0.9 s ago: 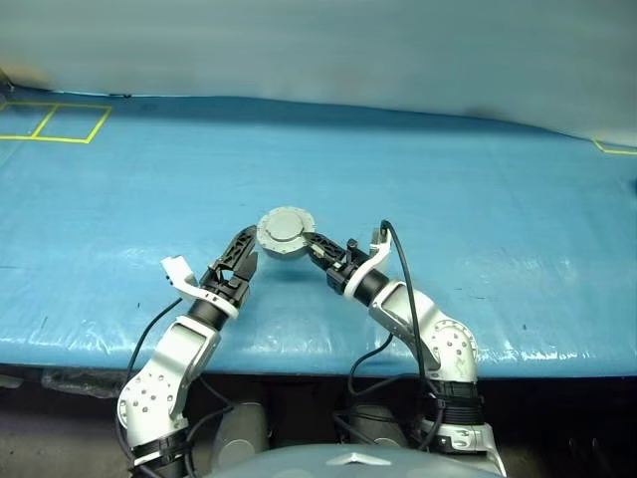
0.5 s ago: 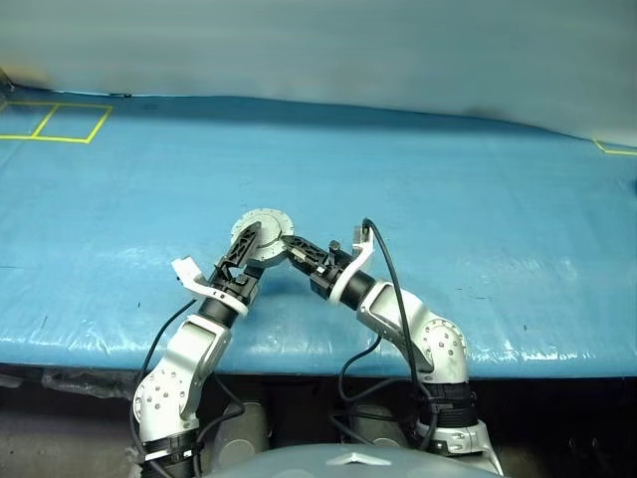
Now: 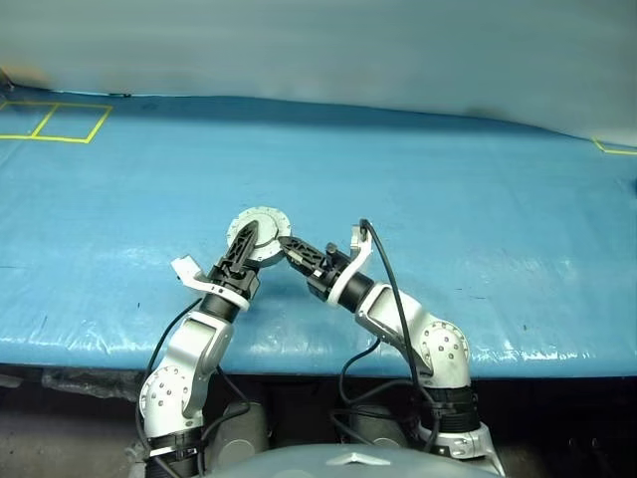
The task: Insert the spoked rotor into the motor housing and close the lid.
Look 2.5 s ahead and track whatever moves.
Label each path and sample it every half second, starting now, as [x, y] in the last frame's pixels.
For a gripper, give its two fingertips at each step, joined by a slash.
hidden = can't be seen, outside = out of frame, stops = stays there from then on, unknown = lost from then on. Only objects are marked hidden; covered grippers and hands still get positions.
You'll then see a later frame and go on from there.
round gray motor housing: [259, 236] [257, 223] [256, 194] [256, 196] [252, 207] [250, 211]
left gripper: [256, 221]/[257, 249] [257, 209]/[256, 233] [258, 180]/[257, 201] [259, 202]/[246, 219] [255, 243]/[221, 255] [258, 276]/[226, 277]
right gripper: [279, 238]/[283, 254] [320, 258]/[345, 265] [316, 278]/[351, 260] [315, 283]/[351, 259] stops

